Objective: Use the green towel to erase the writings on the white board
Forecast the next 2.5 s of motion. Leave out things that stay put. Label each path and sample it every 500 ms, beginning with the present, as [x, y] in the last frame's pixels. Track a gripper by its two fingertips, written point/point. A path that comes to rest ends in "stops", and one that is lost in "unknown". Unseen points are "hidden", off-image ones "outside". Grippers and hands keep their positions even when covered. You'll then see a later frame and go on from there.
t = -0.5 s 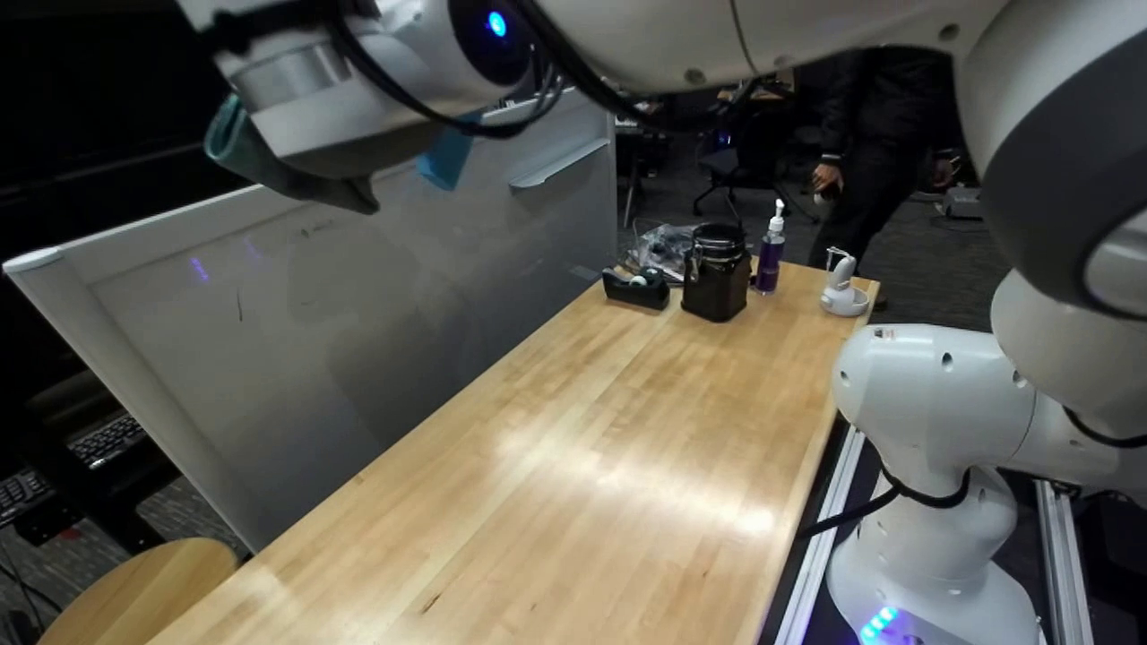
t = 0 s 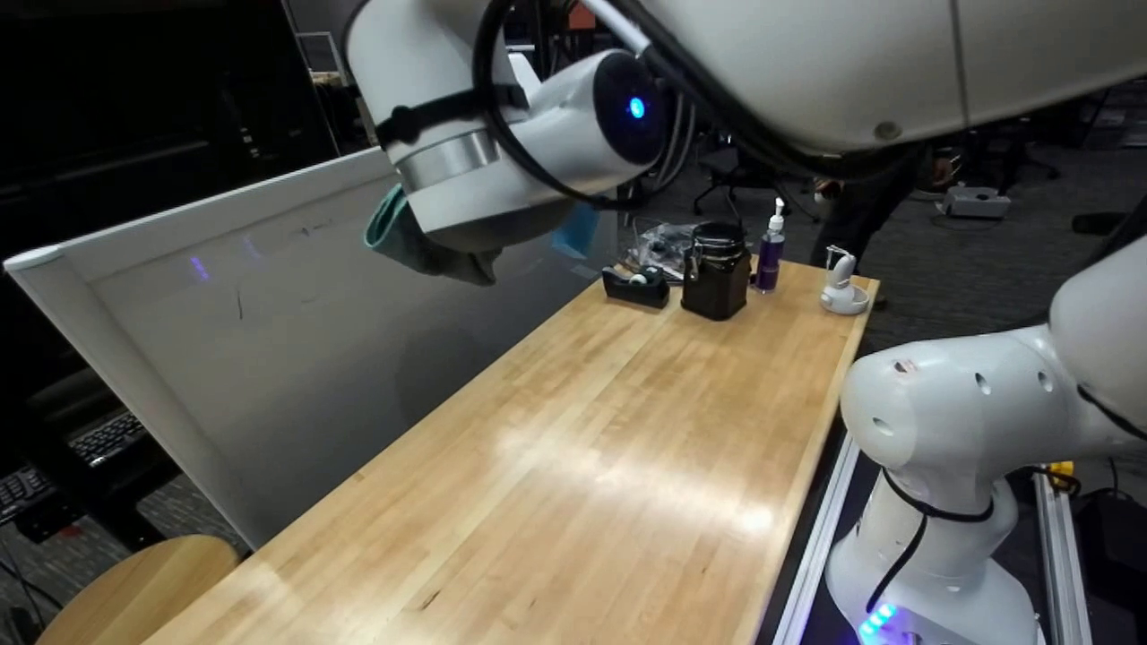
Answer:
green towel: [427, 233] [558, 398] [548, 405] stops
gripper: [464, 194]/[463, 199] [573, 318]/[565, 345] [625, 373]/[611, 424] stops

